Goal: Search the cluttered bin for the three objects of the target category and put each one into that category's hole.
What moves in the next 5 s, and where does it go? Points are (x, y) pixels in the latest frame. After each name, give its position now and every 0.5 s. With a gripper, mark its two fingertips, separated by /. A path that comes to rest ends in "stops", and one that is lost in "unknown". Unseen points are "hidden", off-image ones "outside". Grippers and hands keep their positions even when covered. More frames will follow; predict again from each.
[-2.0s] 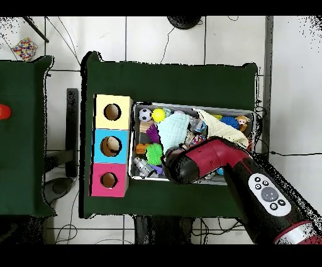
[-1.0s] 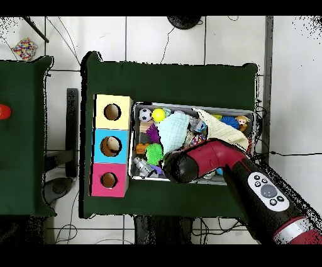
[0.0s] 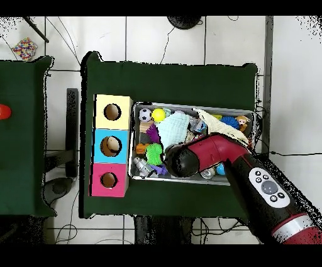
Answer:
light blue cloth: (173, 131) (173, 130) (173, 130) (173, 128) (173, 126) (174, 123) (175, 121) stops
gripper: (168, 153)/(176, 147) (168, 149)/(176, 143) (168, 149)/(176, 143) (165, 146)/(173, 140) (163, 140)/(171, 135) (161, 133)/(170, 128) (163, 125)/(171, 120) (166, 126)/(174, 121) (167, 130)/(175, 125) stops

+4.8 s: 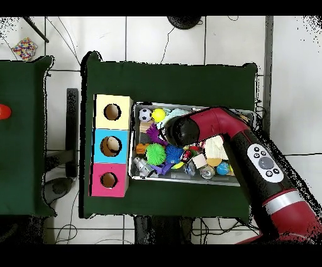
light blue cloth: (177, 120) (177, 120) (177, 120) (177, 119) (178, 119) (180, 118) (181, 117) stops
cream cloth: (221, 135) (221, 135) (221, 135) (221, 135) (221, 135) (223, 136) (225, 138) stops
gripper: (167, 130)/(174, 125) (166, 130)/(174, 125) (168, 129)/(175, 124) (172, 122)/(180, 116) (185, 118)/(193, 112) (197, 119)/(205, 113) (208, 120)/(216, 114) (210, 122)/(218, 116) (210, 120)/(219, 115) (211, 120)/(219, 114) (215, 119)/(223, 114)

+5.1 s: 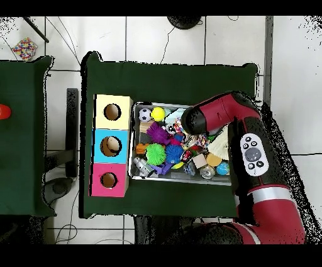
gripper: (216, 119)/(223, 113) (217, 115)/(224, 109) (215, 117)/(223, 112) (207, 116)/(215, 111) (205, 113)/(213, 108) (207, 111)/(215, 105) (212, 106)/(221, 101) (216, 105)/(225, 100) (215, 110)/(223, 105) (221, 115)/(228, 109) (222, 115)/(230, 109)

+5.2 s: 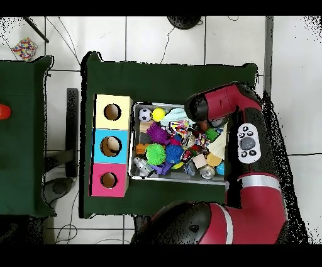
cream cloth: (229, 140) (234, 144) (235, 145) (236, 146) (236, 146) (235, 146) (234, 146) (233, 145) (230, 145) (227, 145) (217, 139)
multicolored patterned bean bag: (202, 139) (202, 140) (202, 140) (202, 140) (202, 140) (201, 141) (200, 141) (199, 141) (198, 141) (197, 142) (195, 143)
dark green spiky ball: (212, 135) (214, 139) (214, 139) (214, 138) (212, 137) (210, 137) (210, 139) (209, 140) (209, 142) hidden hidden
gripper: (224, 117)/(232, 112) (227, 127)/(235, 122) (232, 130)/(232, 130) (230, 130)/(230, 130) (223, 132)/(223, 132) (219, 132)/(219, 132) (215, 130)/(215, 130) (209, 130)/(209, 130) (207, 128)/(207, 128) (203, 128)/(203, 128) (193, 128)/(193, 128)

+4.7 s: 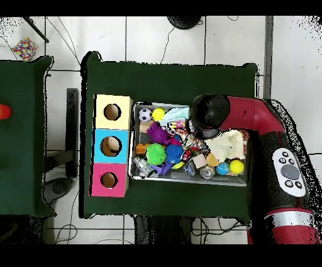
light blue cloth: (181, 116) (176, 117) stops
cream cloth: (224, 144) (212, 137) (200, 128) stops
multicolored dotted bean bag: (178, 127) (176, 128) hidden hidden (173, 131) stops
multicolored patterned bean bag: (196, 142) (195, 144) (198, 144) (199, 144) (199, 145) (200, 145) hidden hidden (204, 145) stops
gripper: (199, 128)/(199, 128) (185, 128)/(185, 128) (178, 130)/(178, 130) (179, 131)/(179, 131) (179, 137)/(182, 137) (174, 140)/(184, 140) (183, 145)/(193, 145) (197, 148)/(207, 146) (211, 142)/(222, 141) (225, 140)/(235, 138) (228, 139)/(238, 137)

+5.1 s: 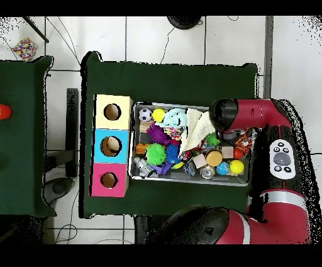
gripper: (230, 139)/(240, 137) (235, 140)/(245, 138) (238, 140)/(248, 138) (240, 141)/(250, 138) (239, 143)/(248, 140) (240, 143)/(249, 140) (245, 145)/(254, 142) (246, 146)/(255, 143) (246, 147)/(255, 144) (251, 145)/(251, 145) (250, 145)/(250, 145)

